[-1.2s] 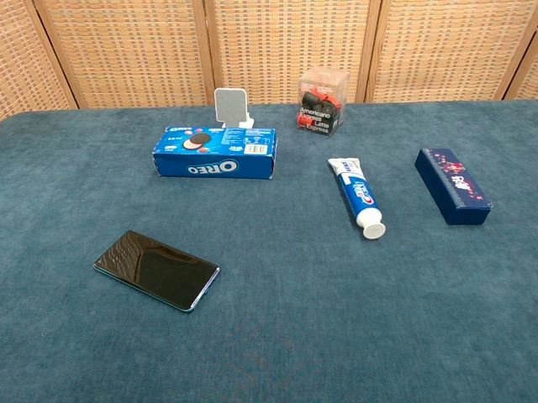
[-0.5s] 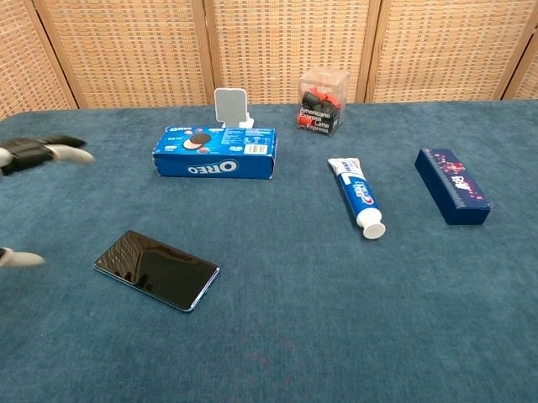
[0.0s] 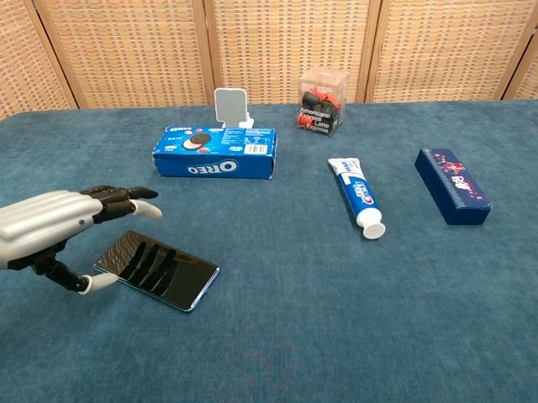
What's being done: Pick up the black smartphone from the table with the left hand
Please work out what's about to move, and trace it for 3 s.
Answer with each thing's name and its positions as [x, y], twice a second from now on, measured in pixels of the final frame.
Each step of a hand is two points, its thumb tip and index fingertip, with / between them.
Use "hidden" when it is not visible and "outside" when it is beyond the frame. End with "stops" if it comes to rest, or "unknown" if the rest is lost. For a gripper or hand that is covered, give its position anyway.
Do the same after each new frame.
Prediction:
black smartphone with blue back: [156, 270] [156, 270] [156, 270] [157, 259] [161, 246] [185, 226] [216, 220]
robot hand: [117, 277]/[161, 216] [128, 293]/[168, 243] [134, 290]/[172, 244] [138, 271]/[173, 245] [147, 250]/[181, 236] [176, 218]/[215, 192] [200, 185]/[235, 160]

